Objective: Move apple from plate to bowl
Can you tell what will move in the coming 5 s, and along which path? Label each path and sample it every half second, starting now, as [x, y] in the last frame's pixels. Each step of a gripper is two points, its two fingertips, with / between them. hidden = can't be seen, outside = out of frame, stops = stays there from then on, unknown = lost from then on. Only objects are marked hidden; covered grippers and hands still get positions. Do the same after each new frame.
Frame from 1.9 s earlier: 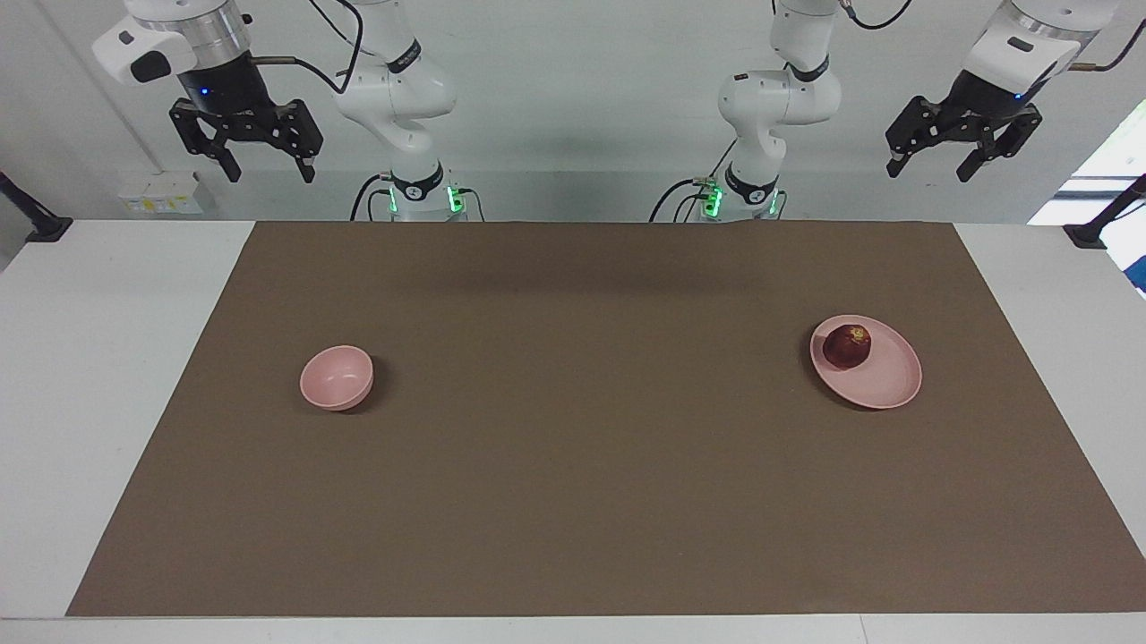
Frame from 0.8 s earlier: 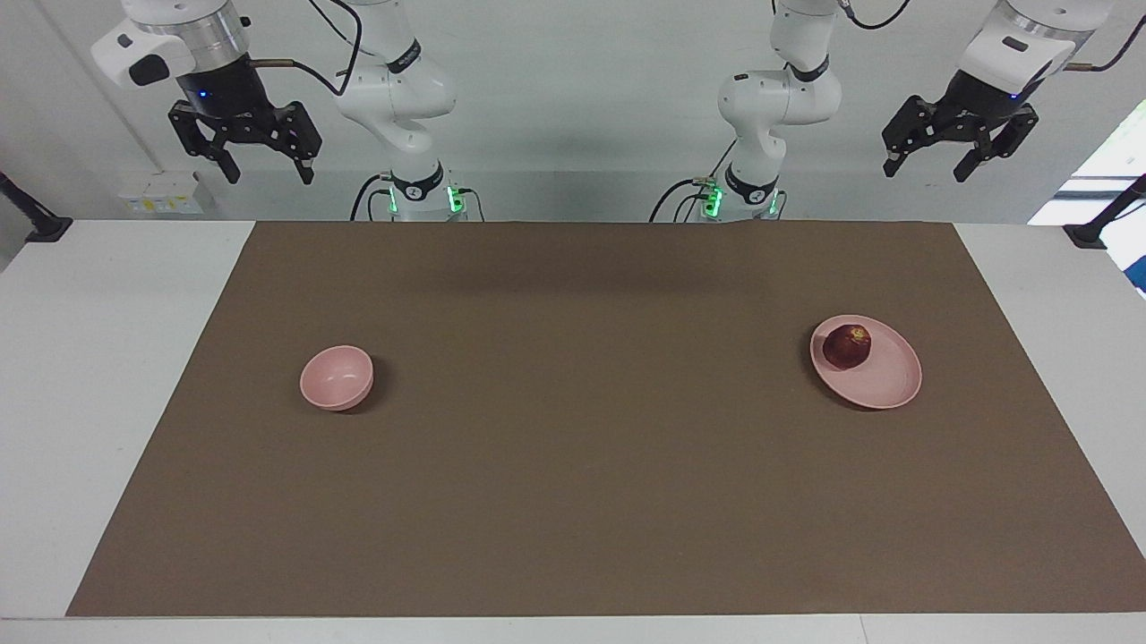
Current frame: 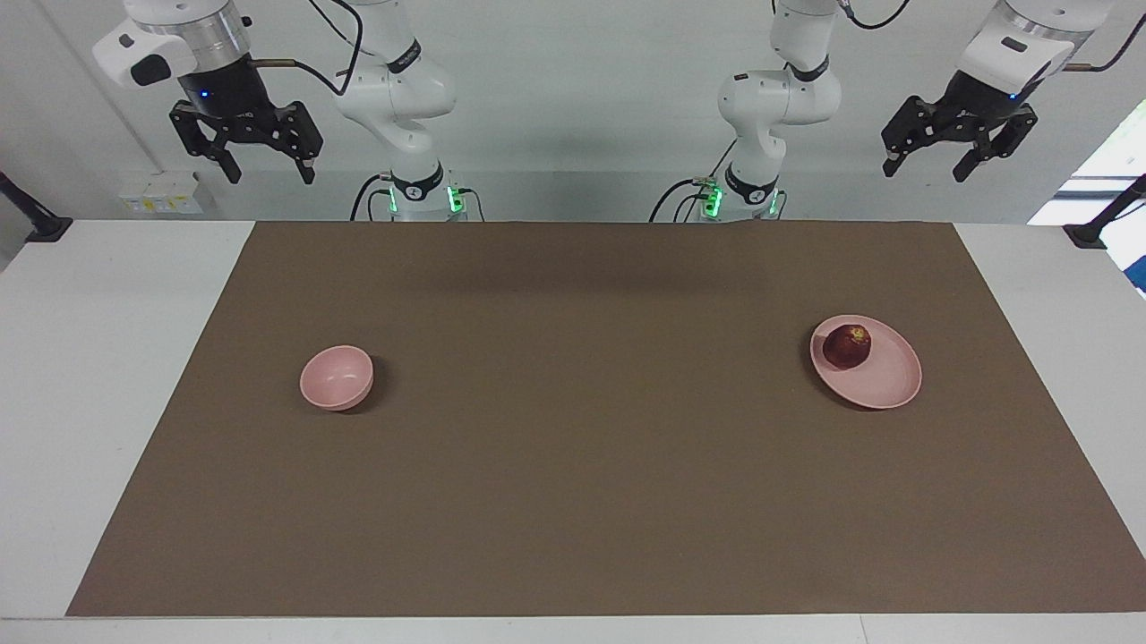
red apple: [847, 345] [847, 345] [847, 345] [847, 345] [847, 345] [848, 347] [850, 348] [851, 349] [824, 337] [750, 310] [682, 288]
robot's left gripper: [890, 173]/[956, 177] [886, 204]/[949, 207] [861, 270]/[918, 271] [852, 315]/[903, 315] [839, 334]/[884, 333] [833, 341]/[874, 343] [838, 346]/[873, 347] [840, 344]/[876, 346] [818, 324]/[850, 328] [741, 302]/[767, 313] [688, 280]/[706, 295]
robot's right gripper: [239, 178]/[307, 179] [239, 178]/[307, 179] [239, 178]/[307, 179] [239, 178]/[307, 179] [239, 178]/[307, 179] [239, 178]/[307, 179] [239, 178]/[307, 179] [239, 178]/[307, 179] [239, 178]/[307, 179] [246, 183]/[314, 184] [320, 219]/[373, 221]

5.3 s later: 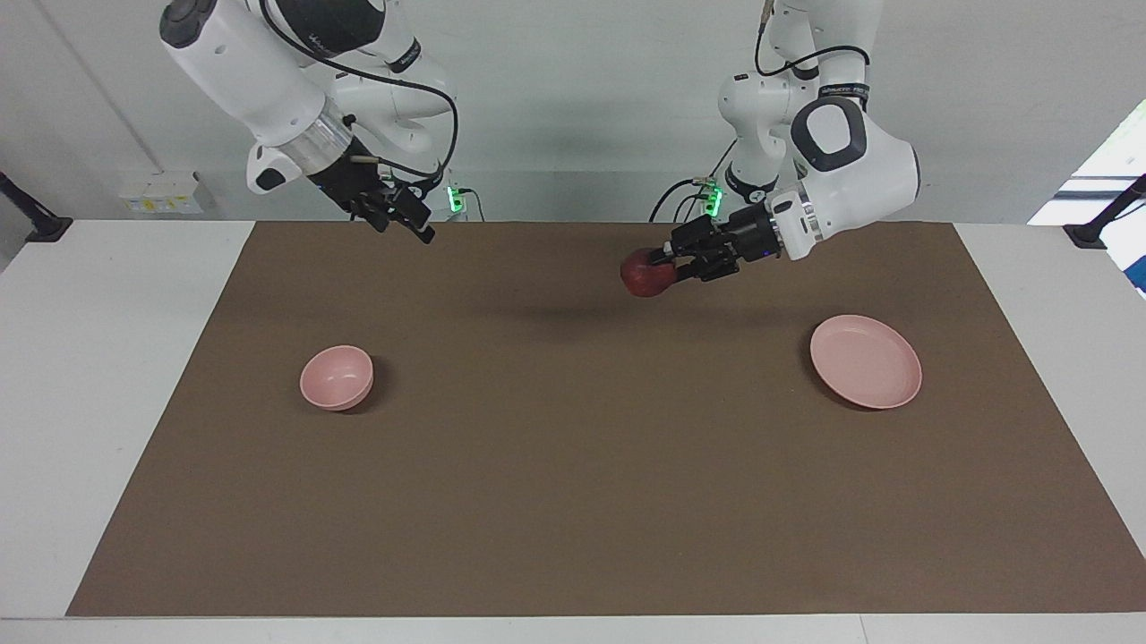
red apple: [646, 272] [628, 267] [575, 267] [572, 264] [567, 250] [564, 250] [549, 250] [528, 250] [457, 272] [377, 319] [349, 341]
robot's left gripper: [654, 262]/[669, 279] [608, 255]/[620, 274] [582, 253]/[593, 271] [577, 244]/[588, 264] [565, 234]/[577, 254] [565, 234]/[577, 254] [561, 232]/[573, 252] [572, 227]/[588, 255] [591, 241]/[612, 270] [613, 263]/[644, 289] [675, 291]/[719, 303]
robot's right gripper: [383, 228]/[426, 238] [463, 220]/[492, 242] [514, 225]/[529, 259] [530, 235]/[546, 269] [550, 238]/[569, 271] [556, 241]/[573, 268] [552, 239]/[569, 266] [527, 240]/[544, 266] [459, 264]/[483, 281] [366, 317]/[402, 323] [323, 354]/[364, 354]

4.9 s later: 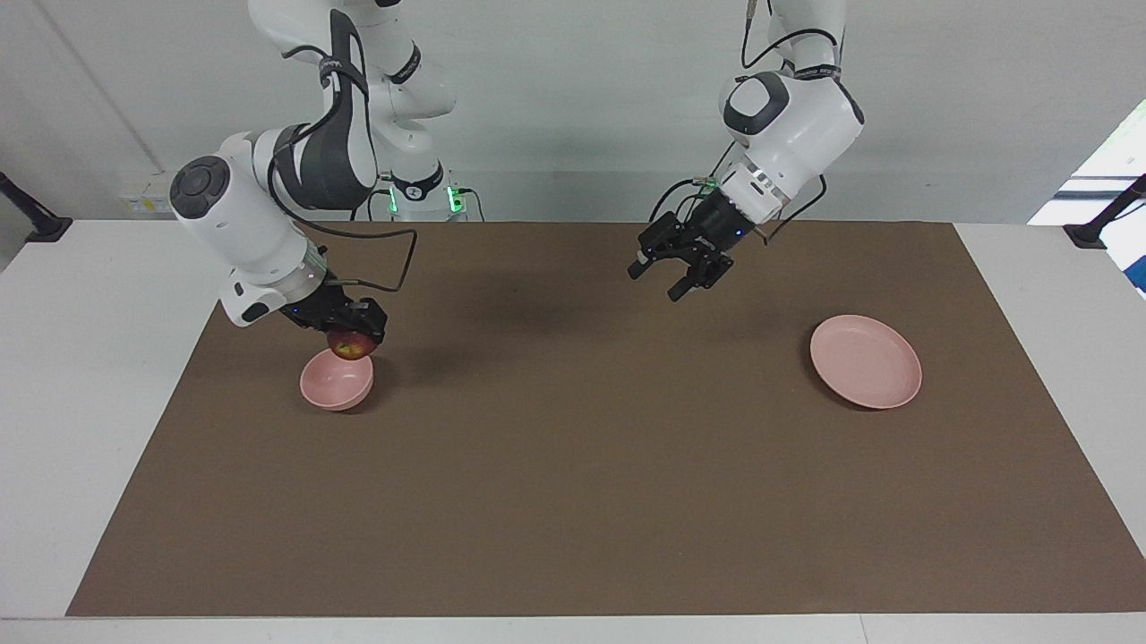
red apple: [353, 336] [337, 356] [331, 362] [332, 370] [335, 377] stops
robot's left gripper: [654, 287]/[696, 302] [749, 295]/[799, 300] [827, 270]/[885, 270] [871, 223]/[935, 225] [891, 212]/[957, 217] stops
robot's right gripper: [329, 348]/[370, 349] [314, 360]/[355, 360] [316, 367]/[356, 367] [318, 370]/[358, 370] [320, 375]/[359, 375] [321, 375]/[360, 376] [322, 377]/[361, 377] [323, 378]/[361, 378] [322, 377]/[362, 378] [316, 376]/[365, 377] [307, 362]/[358, 362]

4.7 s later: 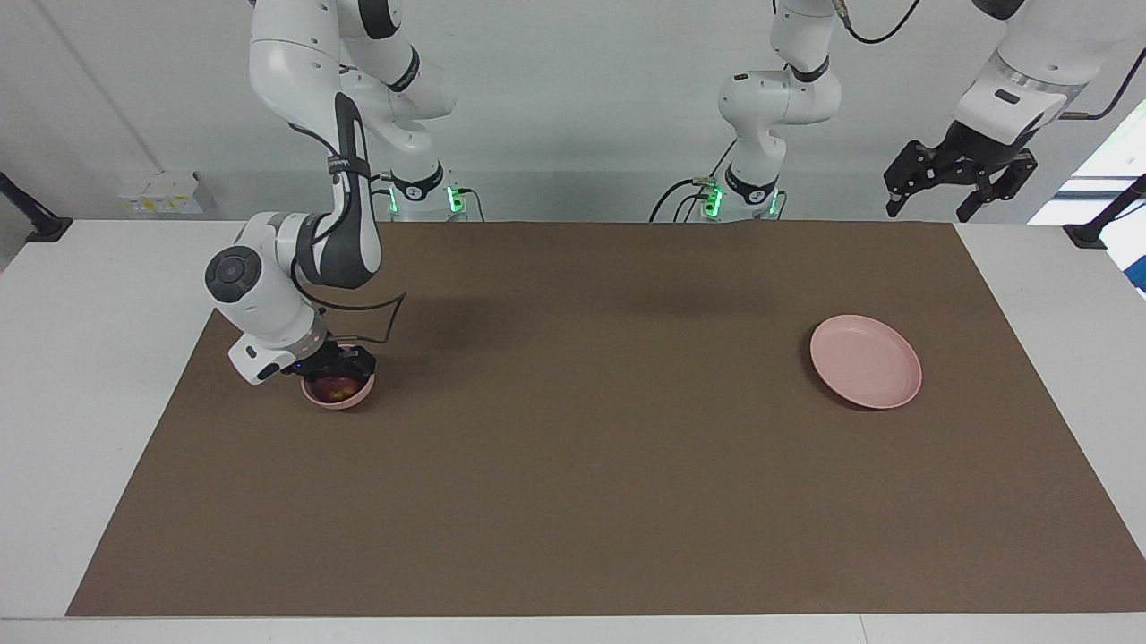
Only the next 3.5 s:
robot's right gripper: [315, 377]/[364, 377] [291, 333]/[345, 334] [252, 246]/[313, 247] [229, 178]/[296, 179] [222, 175]/[290, 179] [233, 169]/[300, 172] stops

